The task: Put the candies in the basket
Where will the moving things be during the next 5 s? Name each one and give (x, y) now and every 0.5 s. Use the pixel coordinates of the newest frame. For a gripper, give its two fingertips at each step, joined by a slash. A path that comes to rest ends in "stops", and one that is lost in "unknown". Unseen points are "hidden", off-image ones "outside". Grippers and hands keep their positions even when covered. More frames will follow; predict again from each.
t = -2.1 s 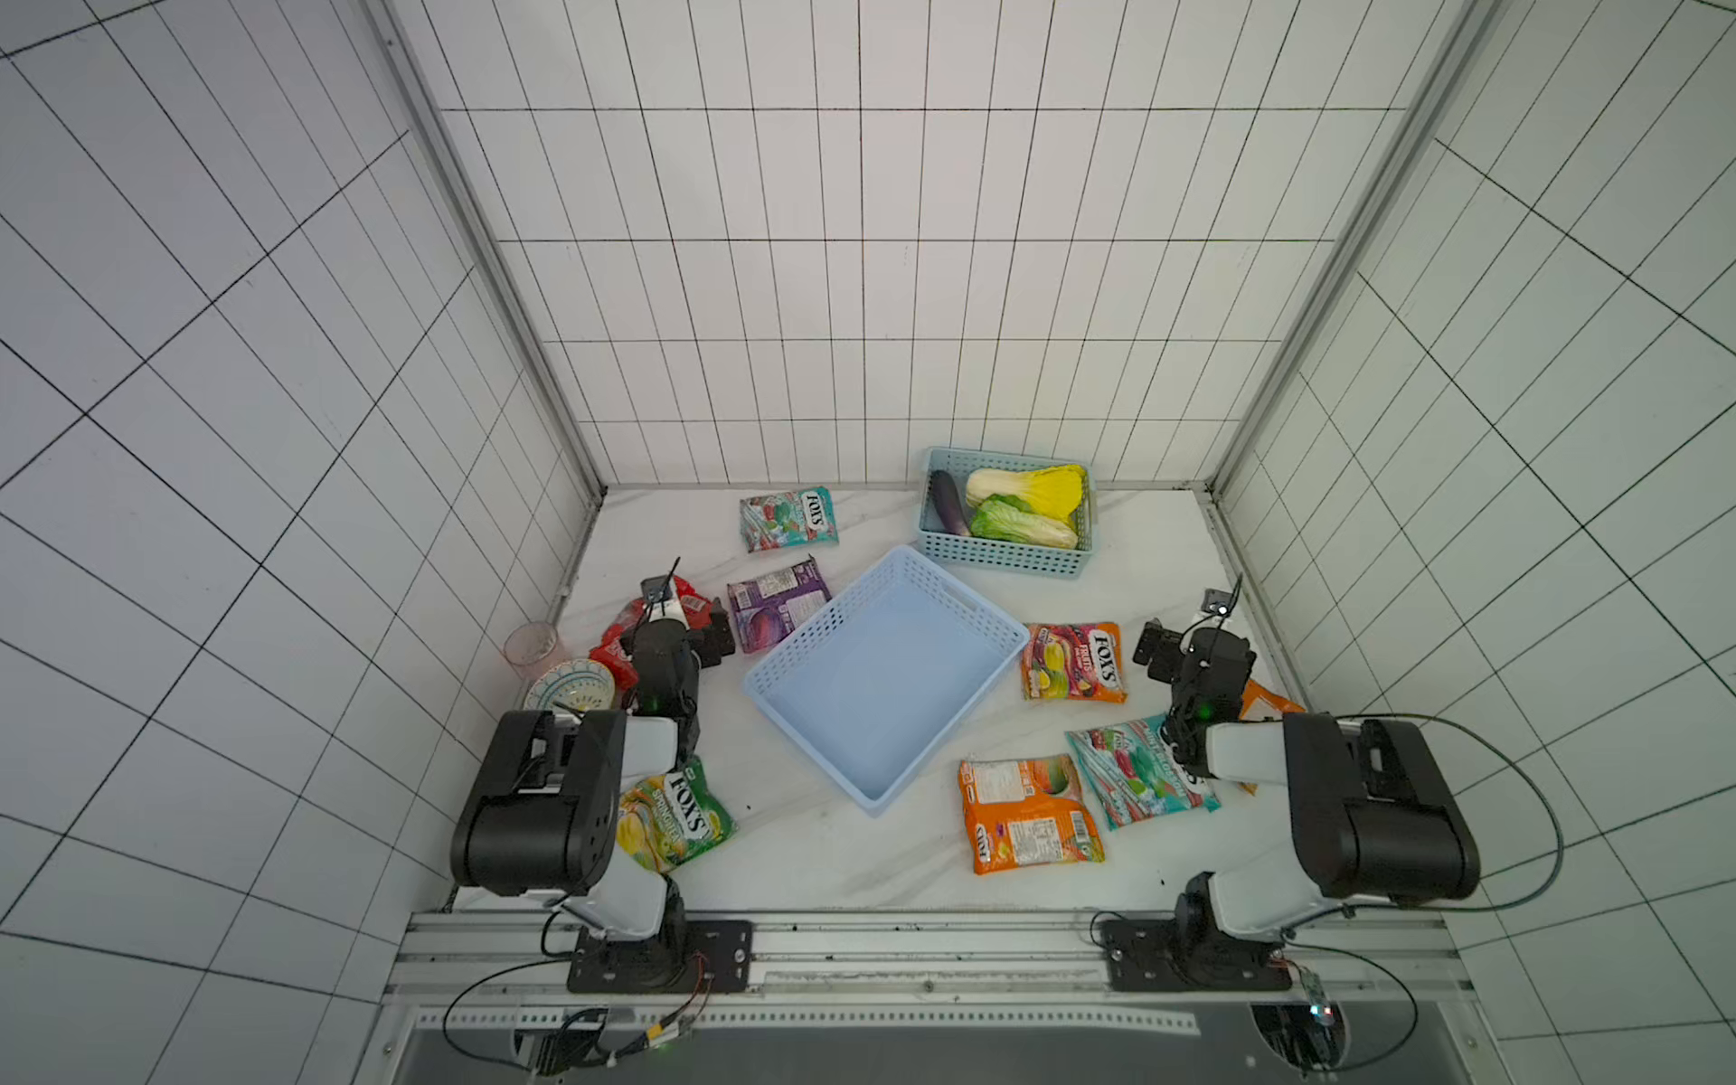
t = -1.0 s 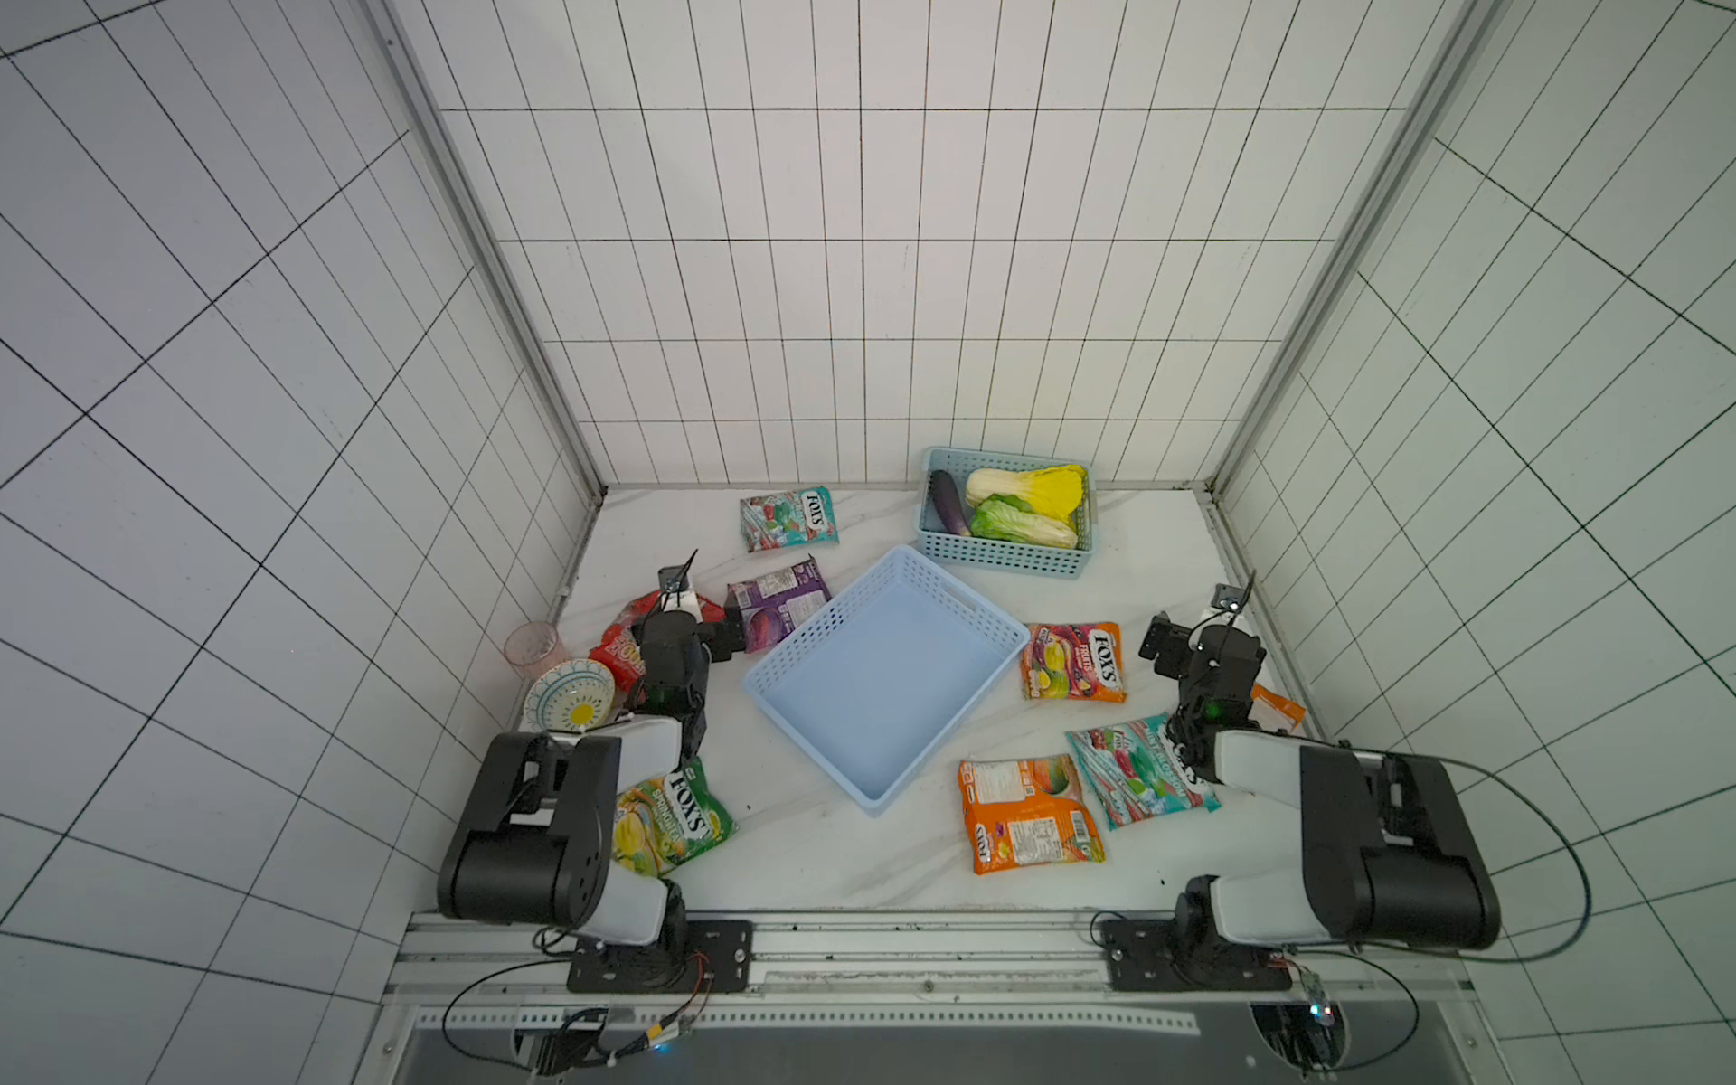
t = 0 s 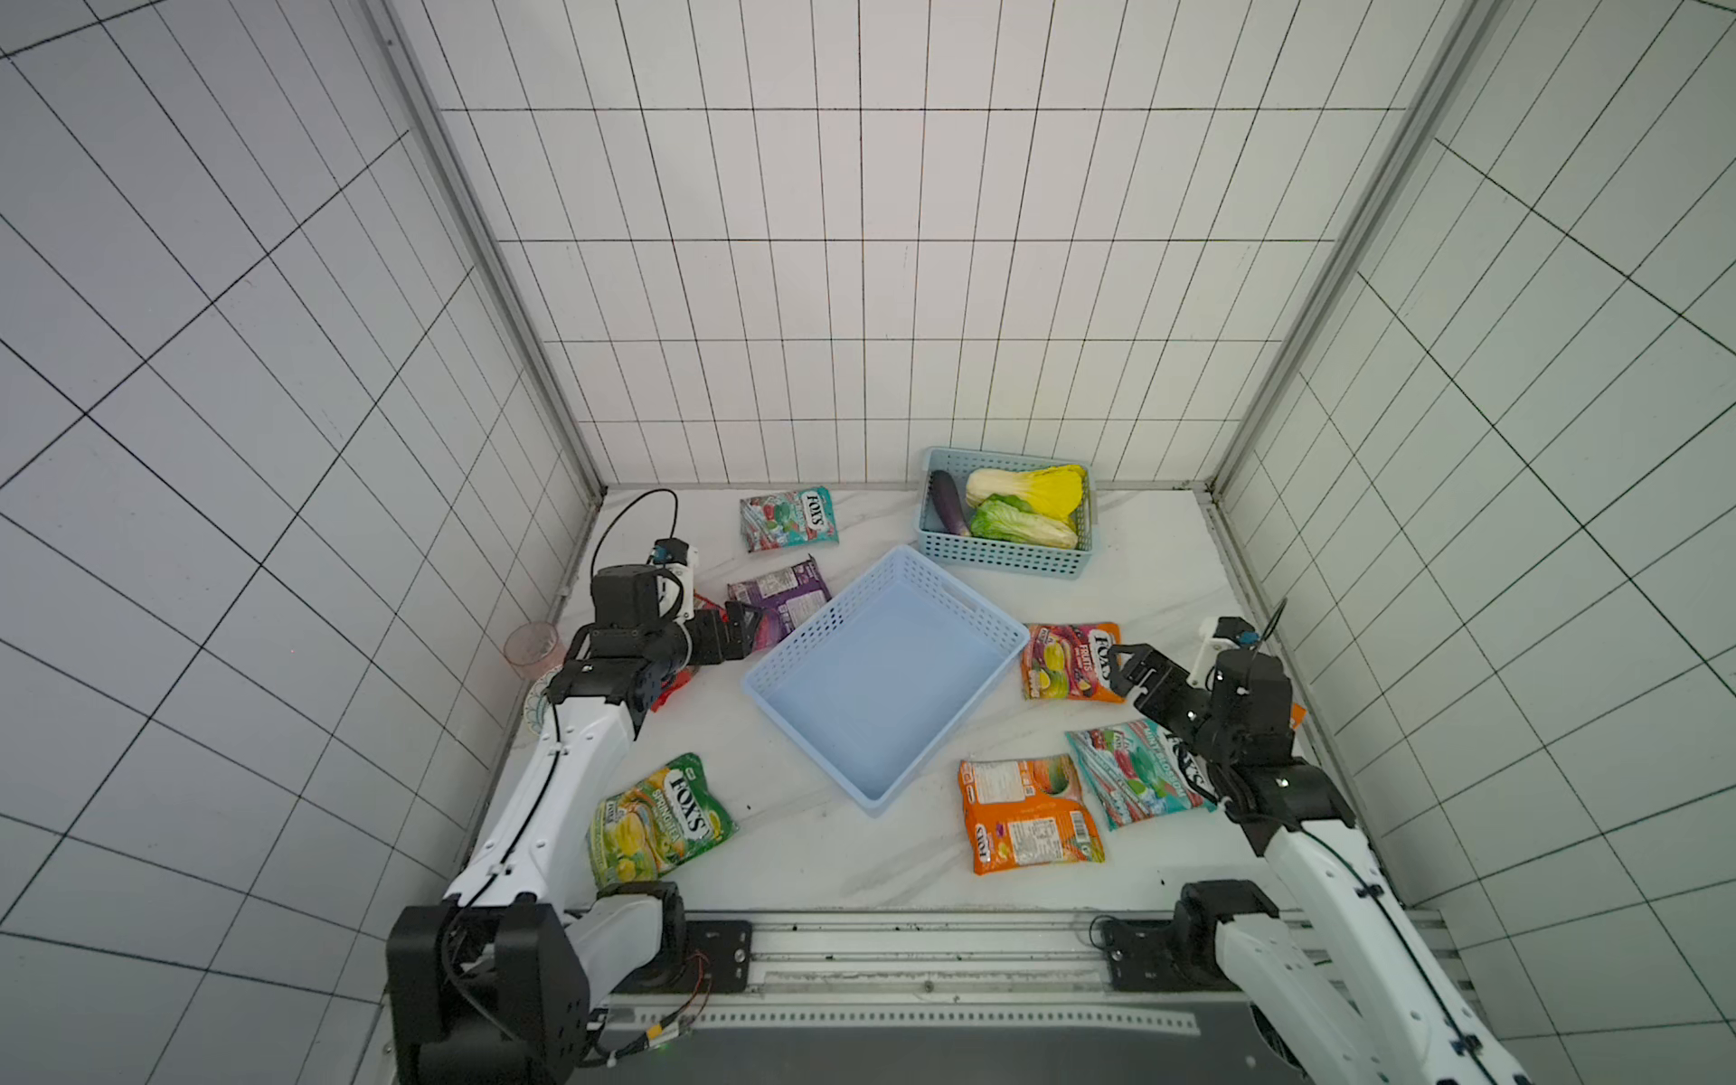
light blue plastic basket: (887, 675) (887, 675) (888, 677) (890, 678) (893, 676) (908, 670) (917, 670) stops
robot's left gripper: (692, 619)/(754, 614) (726, 644)/(781, 638) (757, 658)/(810, 653) (770, 663)/(822, 660) (785, 672)/(835, 674) (811, 695)/(859, 704) (826, 712)/(871, 721) (829, 713)/(872, 721) (819, 704)/(862, 711) (762, 649)/(814, 654) (746, 637)/(802, 641)
robot's right gripper: (1109, 649)/(1160, 682) (1030, 685)/(1083, 707) (963, 681)/(1017, 691) (953, 670)/(1008, 680) (941, 641)/(996, 650) (944, 620)/(996, 632) (959, 619)/(1010, 634) (1051, 617)/(1112, 634) (1078, 653)/(1132, 665) (1087, 654)/(1126, 664) (1101, 654)/(1103, 655)

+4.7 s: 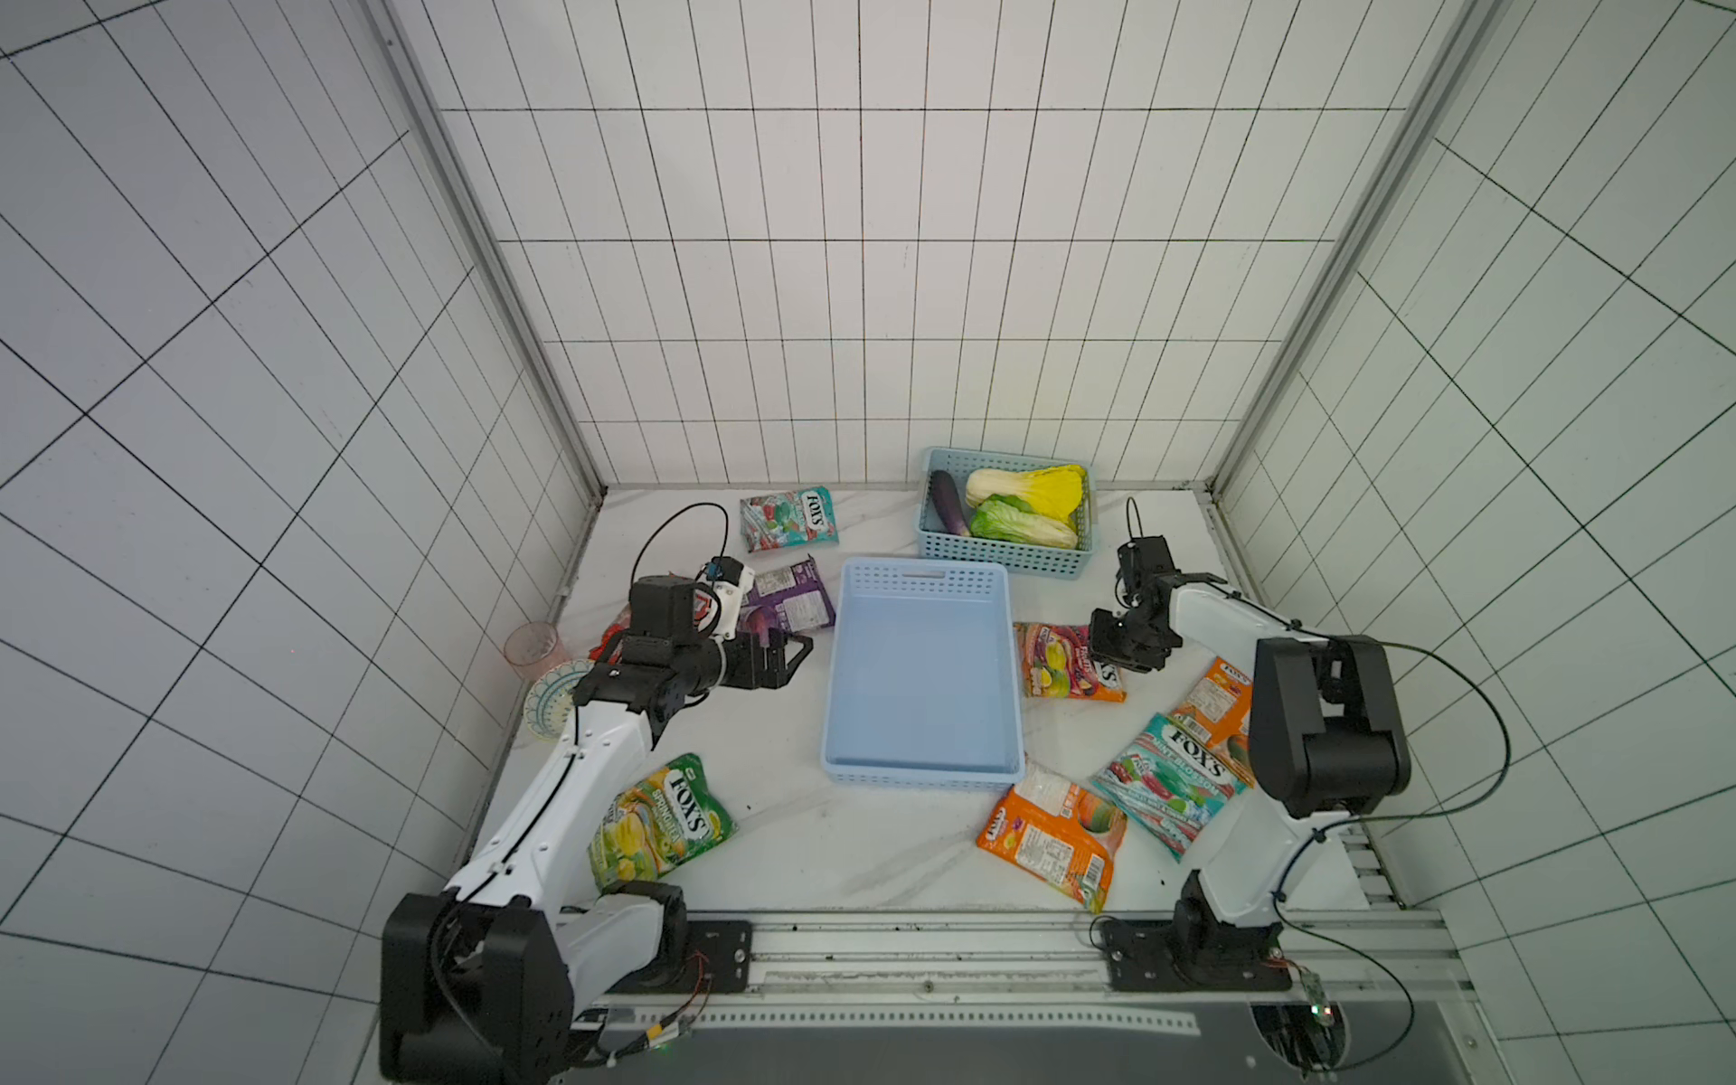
pink and orange Fox's candy bag: (1071, 662) (1071, 662) (1081, 671) (1092, 680) (1104, 686) (1104, 686) (1104, 686) (1104, 685) (1083, 662) (1047, 625) (1012, 589)
robot's right gripper: (1091, 654)/(1114, 660) (1102, 653)/(1104, 654) (1113, 651)/(1115, 651) (1116, 649)/(1118, 650) (1123, 606)/(1124, 607) (1111, 622)/(1158, 638) (1109, 665)/(1164, 680) (1122, 677)/(1138, 681) (1135, 660)/(1137, 661) (1127, 602)/(1129, 603) (1038, 576)/(1039, 577)

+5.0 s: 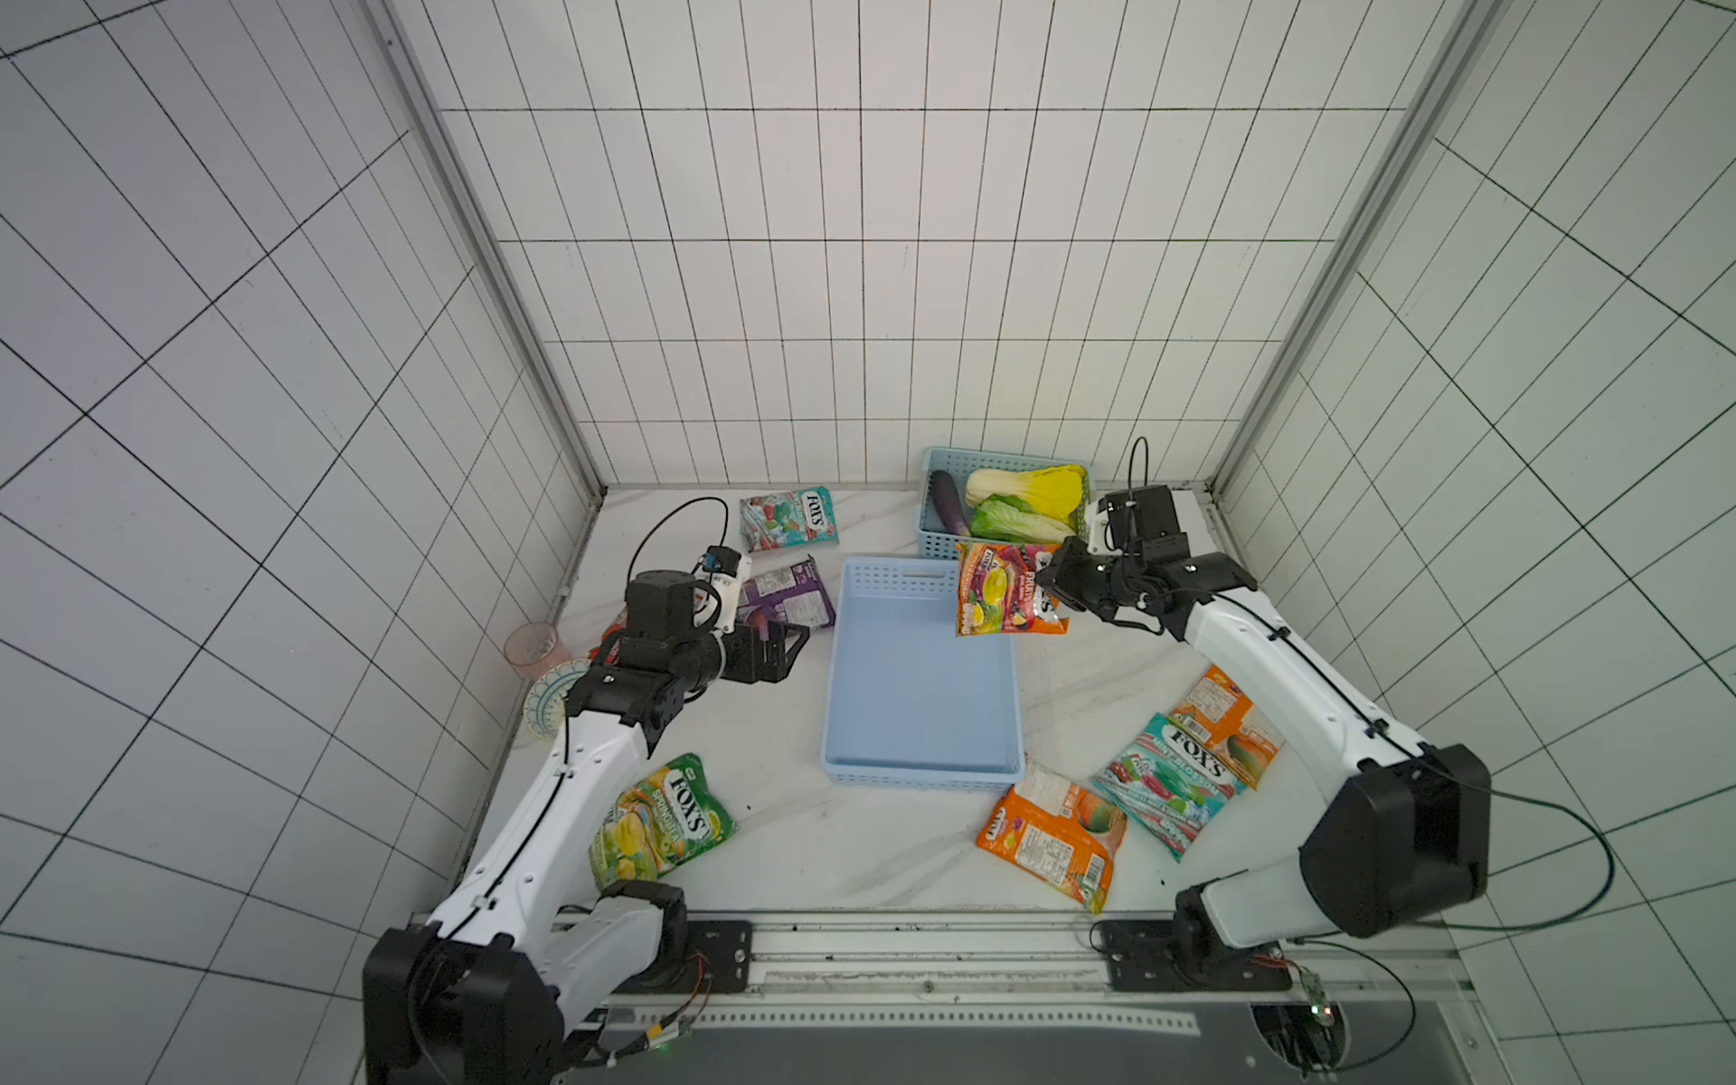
pink and orange Fox's candy bag: (1012, 589) (938, 602) (913, 620) (892, 635) stops
robot's left gripper: (743, 625)/(802, 633) (737, 623)/(798, 631) (740, 623)/(800, 632) (740, 617)/(801, 626) (741, 613)/(802, 628) (747, 642)/(801, 673) (707, 678)/(755, 726) (655, 731)/(698, 782) (633, 740)/(670, 792) (633, 766)/(659, 814) (653, 793)/(654, 795)
robot's right gripper: (1038, 576)/(1039, 577) (958, 585)/(960, 586) (916, 612)/(917, 613) (902, 612)/(915, 623) (913, 589)/(933, 603) (974, 569)/(1017, 587) (1083, 580)/(1154, 586) (1120, 644)/(1201, 629) (1128, 651)/(1212, 636) stops

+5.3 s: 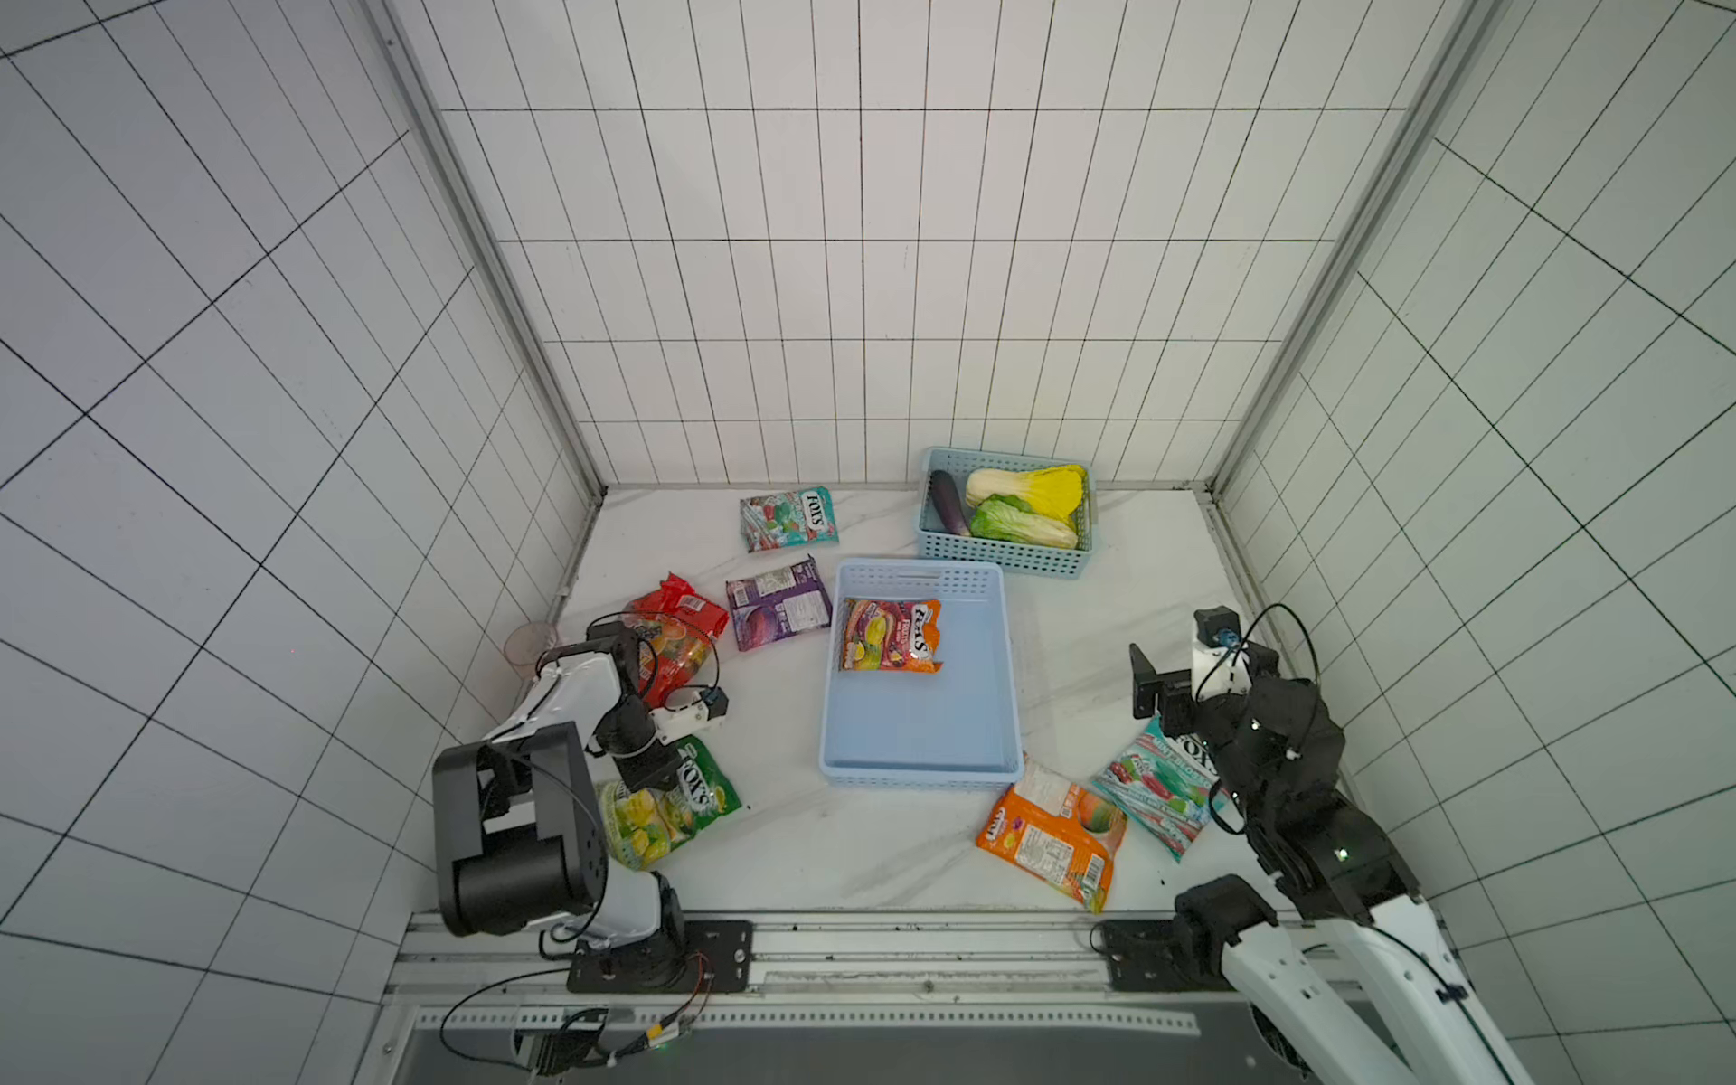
green and yellow Fox's candy bag: (670, 803) (713, 725) (797, 664) (864, 673) (893, 705) (895, 723) stops
robot's left gripper: (666, 779)/(667, 783) (698, 680)/(699, 684) (797, 613)/(798, 619) (879, 634)/(879, 639) (905, 674)/(904, 679) (899, 704)/(899, 708) (905, 699)/(904, 733) (897, 643)/(909, 699) (794, 559)/(847, 605) (723, 593)/(787, 609) (719, 591)/(782, 602)
robot's right gripper: (1131, 647)/(1216, 633) (1134, 647)/(1219, 633) (1135, 647)/(1222, 634) (1136, 647)/(1223, 635) (1138, 648)/(1225, 636) (1140, 649)/(1227, 637) (1142, 649)/(1229, 638) (1139, 649)/(1226, 638) (1133, 651)/(1218, 639) (1138, 655)/(1222, 654) (1161, 673)/(1242, 698)

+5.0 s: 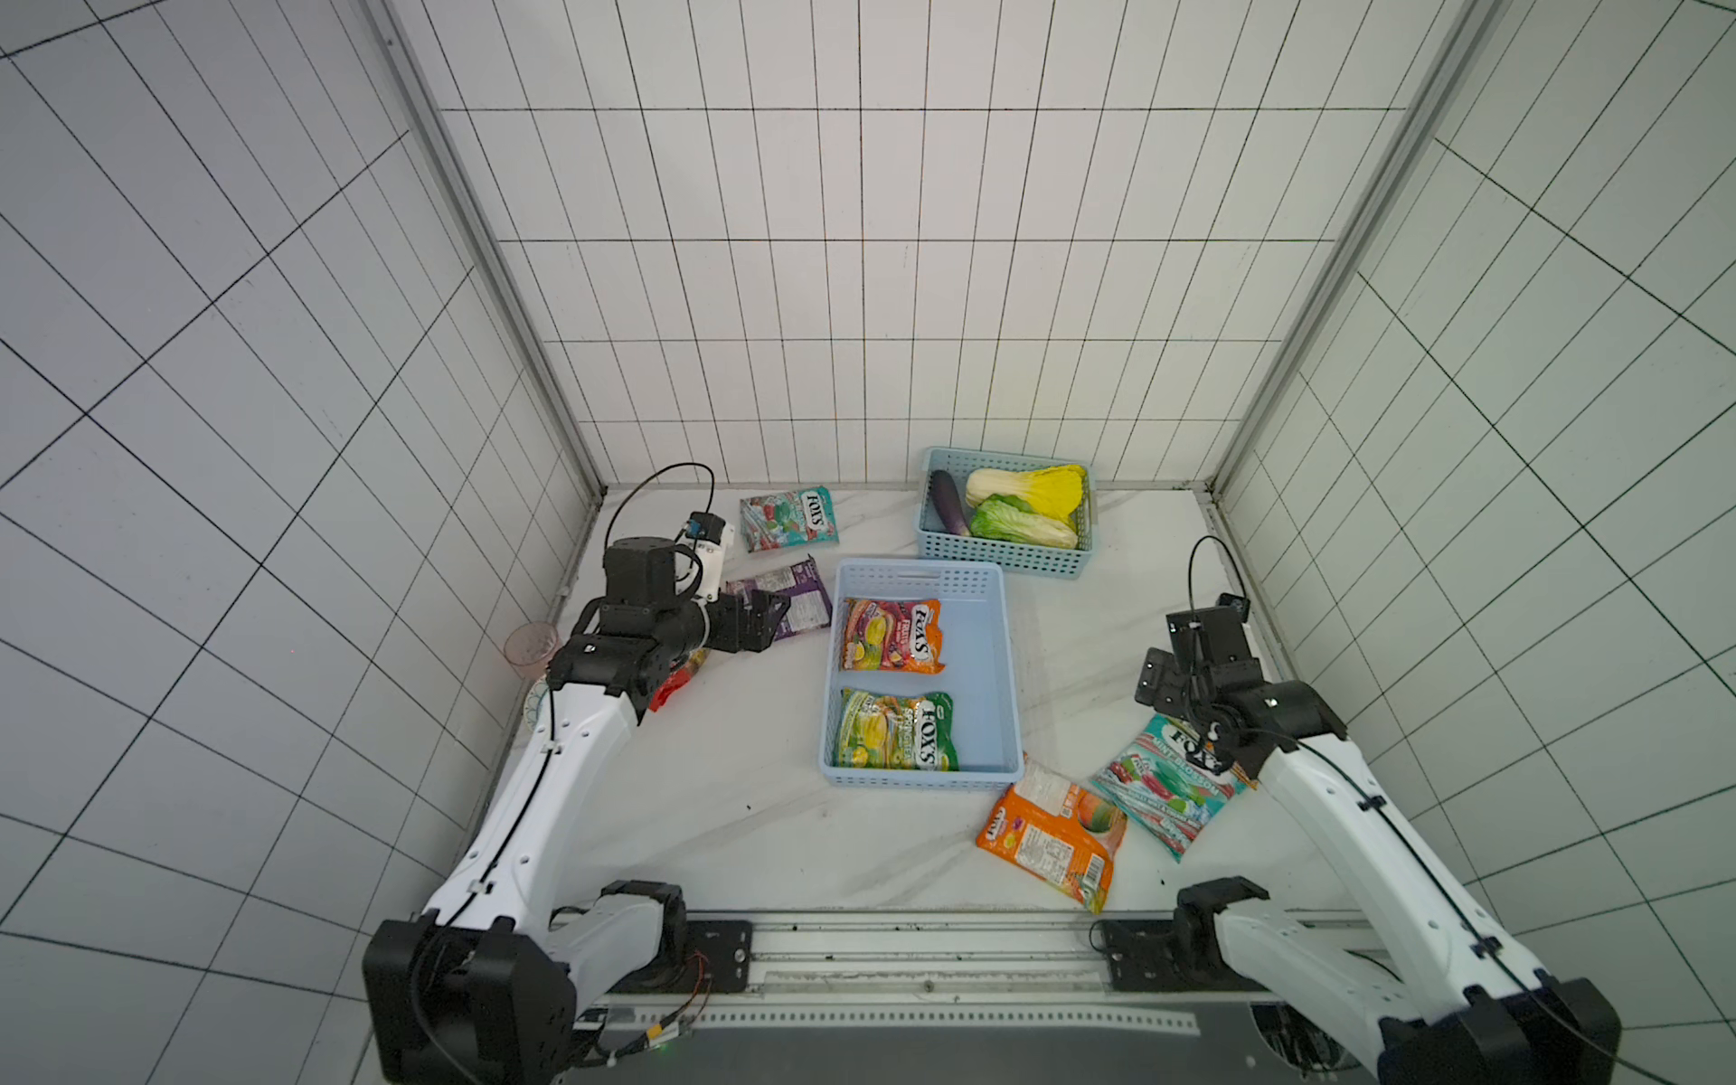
orange candy bag: (1215, 735) (1215, 735) (1218, 733) (1232, 724) (1232, 722) (1169, 681) (1121, 618) (1045, 579) (958, 587) (911, 604) (890, 617)
robot's left gripper: (719, 591)/(782, 602) (720, 587)/(784, 599) (724, 585)/(788, 600) (721, 582)/(787, 599) (720, 582)/(787, 599) (717, 582)/(784, 598) (715, 583)/(783, 598) (707, 581)/(777, 595) (677, 577)/(751, 584) stops
robot's right gripper: (1161, 673)/(1242, 698) (1184, 692)/(1258, 728) (1177, 674)/(1239, 701) (1182, 686)/(1221, 705) (1198, 688)/(1200, 689) (1163, 632)/(1165, 632) (1134, 587)/(1136, 587) (1042, 561)/(1043, 559) (959, 577)/(960, 575) (908, 588)/(908, 586) (891, 603)/(891, 601)

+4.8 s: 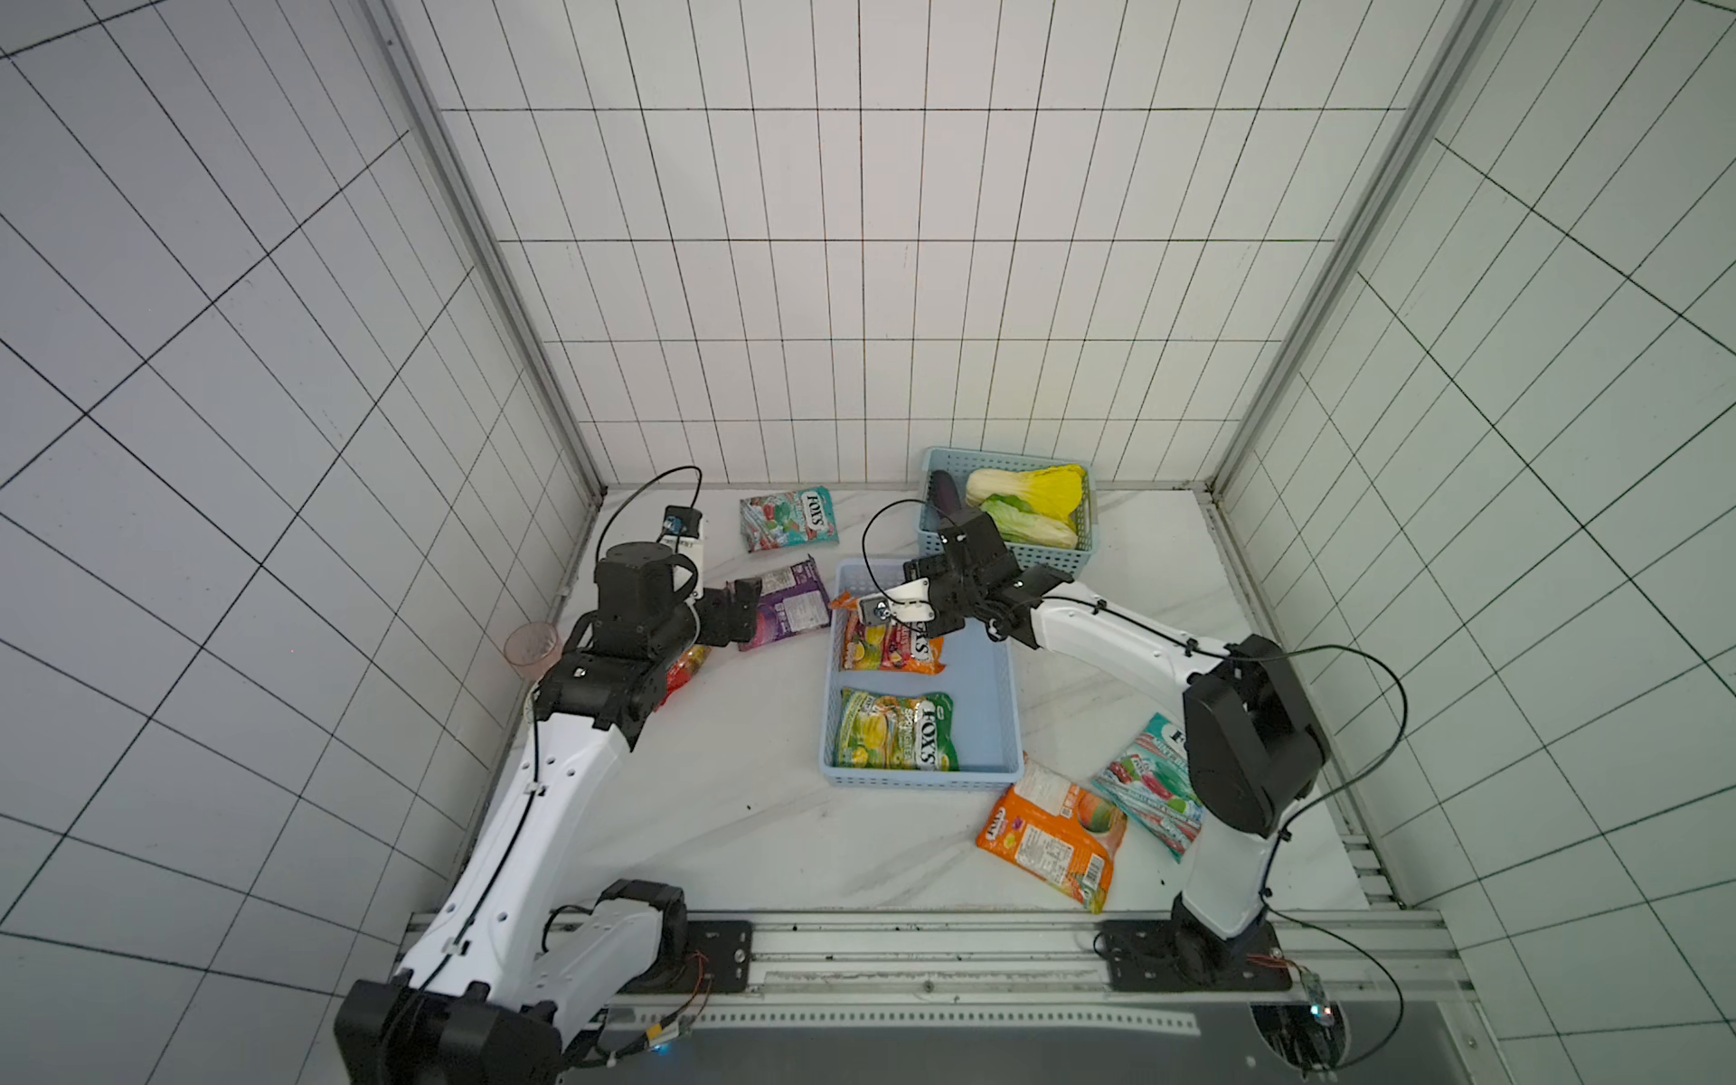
robot's left gripper: (679, 577)/(753, 585) (683, 578)/(756, 586) (684, 578)/(756, 586) (685, 578)/(758, 586) (689, 579)/(760, 587) (693, 582)/(763, 596) (707, 582)/(770, 614) (727, 581)/(778, 621) (747, 584)/(789, 623) (754, 602)/(793, 637) (767, 611)/(768, 612)
robot's right gripper: (891, 594)/(891, 592) (894, 647)/(886, 615) (886, 619)/(897, 577) (893, 639)/(919, 610) (900, 621)/(928, 594) (945, 614)/(988, 581) (1026, 627)/(1093, 592) (1083, 667)/(1157, 638) (1106, 658)/(1186, 633) stops

